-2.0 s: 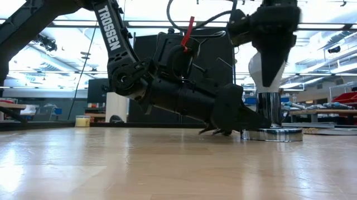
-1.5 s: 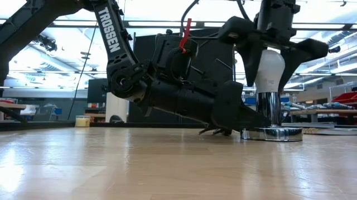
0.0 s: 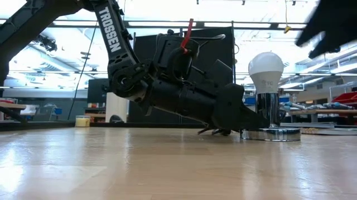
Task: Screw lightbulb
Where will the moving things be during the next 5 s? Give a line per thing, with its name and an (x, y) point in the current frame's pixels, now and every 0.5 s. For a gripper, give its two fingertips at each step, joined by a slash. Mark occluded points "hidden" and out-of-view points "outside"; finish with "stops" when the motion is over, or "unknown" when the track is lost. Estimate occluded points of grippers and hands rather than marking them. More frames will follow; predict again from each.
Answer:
robot's left gripper: (258, 131)/(266, 132) (258, 131)/(267, 132) (262, 135)/(269, 137) (257, 139)/(265, 140) (256, 140)/(264, 141) (262, 141)/(269, 143) (262, 141)/(269, 143) (262, 142)/(269, 144) (258, 139)/(267, 141) stops
robot's right gripper: (297, 44)/(310, 56) (303, 95)/(307, 97) (275, 88)/(279, 89) (281, 81)/(281, 85) (289, 88)/(291, 92) (285, 87)/(289, 90) (258, 82)/(265, 82) (254, 74)/(261, 77) (241, 79)/(251, 82) (241, 85)/(250, 89) (267, 78)/(265, 87)

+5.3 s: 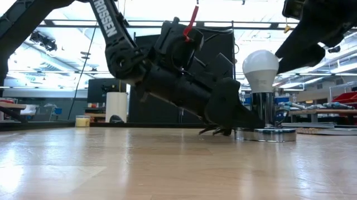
white light bulb: (261, 71) (254, 71) (252, 71) (252, 71) (252, 68) (250, 66) (248, 65) (249, 67) (251, 67) (255, 67) (258, 66)
chrome lamp base with socket: (265, 121) (258, 121) (256, 121) (256, 121) (250, 118) (250, 115) (251, 115) (254, 121) (255, 121) (258, 120) (260, 119)
robot's left gripper: (254, 129)/(263, 131) (246, 117)/(253, 119) (232, 97)/(237, 97) (229, 84)/(234, 84) (233, 76)/(238, 76) (229, 78)/(235, 79) (227, 83)/(232, 84) (220, 96)/(222, 99) (242, 112)/(250, 114) (256, 115)/(265, 117) (262, 104)/(271, 104)
robot's right gripper: (277, 56)/(273, 72) (285, 62)/(278, 74) (287, 88)/(281, 96) (272, 80)/(268, 89) (266, 67)/(262, 79) (269, 58)/(261, 74) (271, 64)/(264, 78) (286, 84)/(279, 94) (278, 87)/(276, 98) (277, 90)/(277, 100) (279, 72)/(280, 85)

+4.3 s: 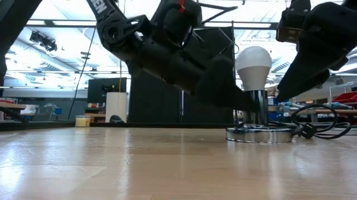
white light bulb: (253, 67) (257, 67) (261, 66) (250, 71) (246, 73) (245, 74) (247, 74) (248, 73) (250, 73) (252, 72) (255, 67)
chrome lamp base with socket: (258, 121) (259, 120) (261, 119) (250, 116) (250, 117) (251, 118) (250, 118) (249, 118) (251, 119) (252, 119) (258, 117)
robot's left gripper: (250, 109)/(258, 111) (261, 107)/(271, 107) (261, 104)/(269, 104) (248, 103)/(259, 102) (248, 105)/(259, 104) (247, 106)/(258, 105) (247, 106)/(258, 105) (248, 106)/(259, 105) (249, 106)/(259, 105) (252, 105)/(262, 105) (258, 102)/(267, 103)
robot's right gripper: (280, 89)/(278, 100) (282, 90)/(281, 100) (273, 63)/(284, 81) (245, 68)/(264, 78) (234, 57)/(258, 68) (235, 77)/(259, 80) (240, 68)/(263, 72) (241, 73)/(263, 75) (239, 76)/(261, 77) (239, 79)/(256, 80) (248, 77)/(262, 78)

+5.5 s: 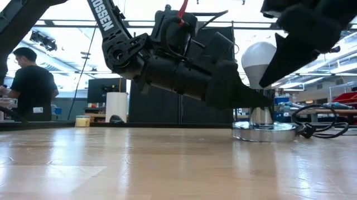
white light bulb: (260, 65) (256, 68) (253, 71) (251, 73) (251, 74) (251, 74) (252, 74) (253, 73) (256, 73) (259, 72) (259, 71)
chrome lamp base with socket: (263, 118) (259, 119) (255, 120) (253, 120) (253, 120) (253, 120) (254, 120) (256, 120) (259, 120) (261, 120) (263, 121)
robot's left gripper: (264, 105)/(271, 106) (264, 107)/(271, 108) (251, 110)/(260, 112) (248, 111)/(258, 112) (246, 111)/(256, 112) (247, 109)/(258, 110) (250, 110)/(262, 110) (256, 109)/(266, 109) (258, 108)/(268, 108) (259, 110)/(269, 110) (260, 113)/(270, 112)
robot's right gripper: (263, 85)/(267, 82) (278, 72)/(277, 79) (269, 80)/(285, 94) (248, 63)/(266, 73) (234, 79)/(252, 87) (235, 81)/(251, 88) (240, 83)/(255, 89) (247, 82)/(247, 88) (266, 87)/(239, 86) (272, 87)/(241, 84) (279, 80)/(242, 82)

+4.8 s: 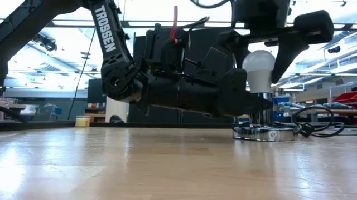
robot's right gripper: (273, 82)/(242, 81) (283, 66)/(254, 74) (265, 59)/(271, 71) (245, 82)/(265, 87) (246, 84)/(259, 88) (265, 82)/(251, 88) (273, 88)/(241, 85) (260, 63)/(232, 68) (251, 66)/(266, 74) (242, 79)/(270, 85) (245, 85)/(266, 89)

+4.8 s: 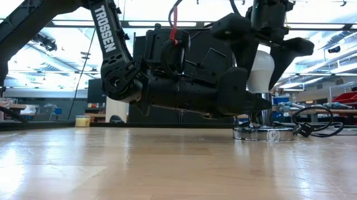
robot's right gripper: (244, 84)/(268, 89) (253, 86)/(260, 89) (276, 91)/(246, 88) (291, 88)/(258, 89) (314, 64)/(285, 71) (298, 64)/(293, 68) (264, 81)/(268, 85) (273, 92)/(275, 91) (270, 77)/(268, 81) (268, 93)/(266, 92) (283, 85)/(278, 91)

